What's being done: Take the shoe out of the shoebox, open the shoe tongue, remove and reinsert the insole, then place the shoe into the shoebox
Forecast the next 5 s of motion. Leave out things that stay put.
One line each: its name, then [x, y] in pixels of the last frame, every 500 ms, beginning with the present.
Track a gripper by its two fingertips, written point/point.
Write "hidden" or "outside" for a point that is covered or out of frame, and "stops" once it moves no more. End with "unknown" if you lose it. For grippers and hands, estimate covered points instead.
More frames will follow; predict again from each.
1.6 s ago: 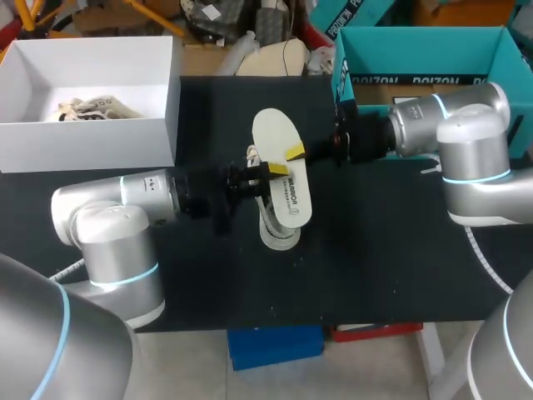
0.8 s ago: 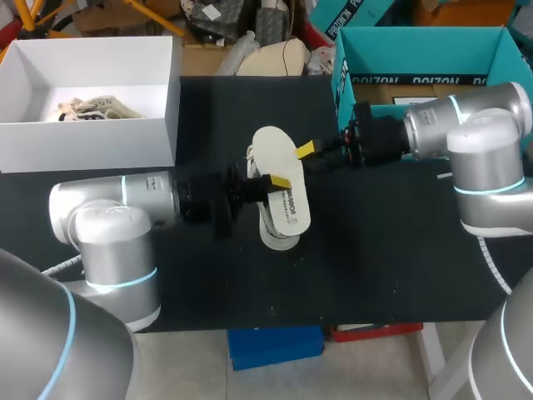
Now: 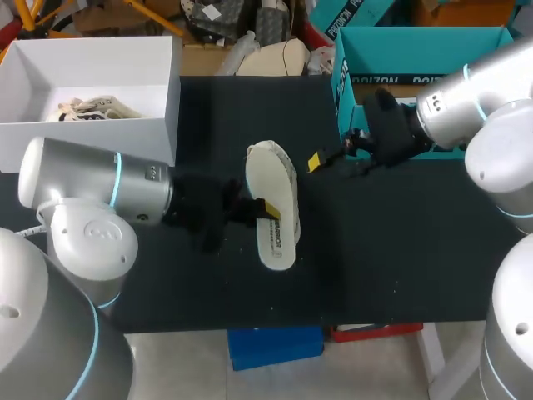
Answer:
white insole with blue underside: [272, 208] [273, 220] [274, 231] [275, 238] [278, 225] [279, 211] [278, 204] [278, 208] [279, 206] [278, 202] [278, 198]
robot's left gripper: [278, 216]/[277, 218] [284, 231]/[283, 233] [280, 237]/[279, 239] [280, 245]/[278, 247] [284, 232]/[282, 234] [287, 218]/[286, 220] [288, 206]/[286, 208] [297, 200]/[277, 221] [285, 223]/[283, 225] [285, 214]/[283, 216] [279, 206]/[277, 208]
robot's right gripper: [310, 167]/[337, 175] [312, 182]/[343, 181] [333, 204]/[364, 197] [338, 205]/[369, 197] stops

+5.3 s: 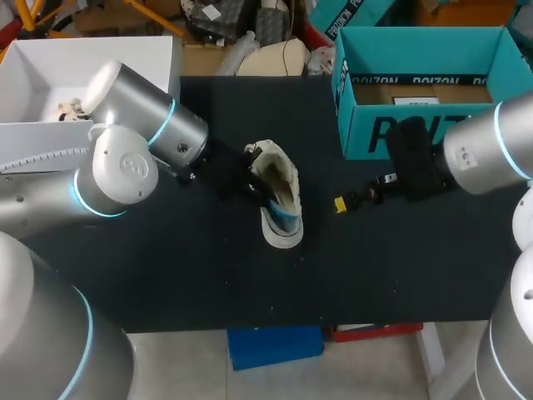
robot's left gripper: [278, 201]/[276, 203] [282, 208]/[280, 210] [296, 206]/[280, 216] [294, 196]/[268, 207] [281, 216]/[281, 216] [285, 222]/[285, 222] [296, 194]/[296, 194] [259, 146]/[259, 146] [265, 154]/[265, 154] [276, 179]/[276, 179] [277, 155]/[277, 155]

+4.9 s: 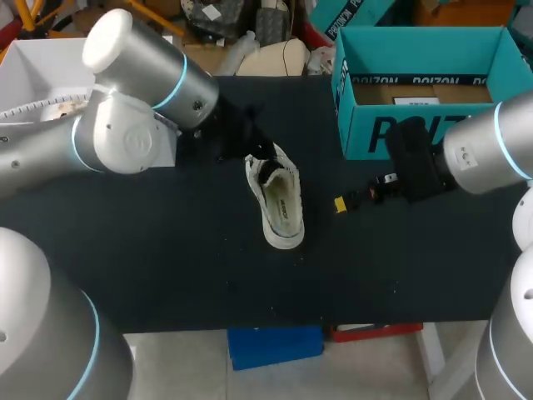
off-white sneaker: [277, 193] [277, 193] [277, 193] [277, 193] [277, 193] [277, 193] [276, 186] [274, 152] [228, 100] [176, 70] [138, 64]
white insole with blue underside: [278, 198] [278, 198] [278, 198] [278, 198] [278, 198] [278, 198] [278, 191] [275, 156] [230, 104] hidden hidden
robot's left gripper: [276, 155]/[276, 155] [286, 170]/[286, 170] [284, 172]/[283, 173] [262, 172]/[236, 183] [262, 185]/[243, 192] [264, 195]/[246, 201] [263, 201]/[255, 203] [265, 175]/[263, 176] [221, 97]/[220, 98] [131, 82]/[131, 83] [124, 85]/[123, 86]

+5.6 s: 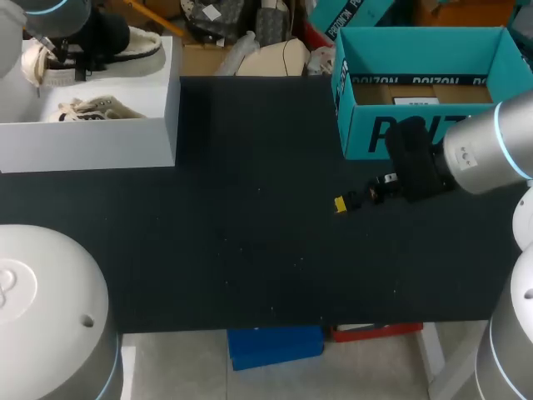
off-white sneaker: [93, 57] [87, 47] [92, 59] [97, 72] [99, 79] [102, 85] [104, 92] stops
robot's left gripper: [102, 64]/[102, 66] [94, 54]/[94, 55] [100, 65]/[100, 66] [105, 79]/[105, 80] [109, 97]/[109, 98] [112, 92]/[109, 105] [110, 77]/[108, 90] [91, 65]/[95, 93] [86, 60]/[90, 90] stops

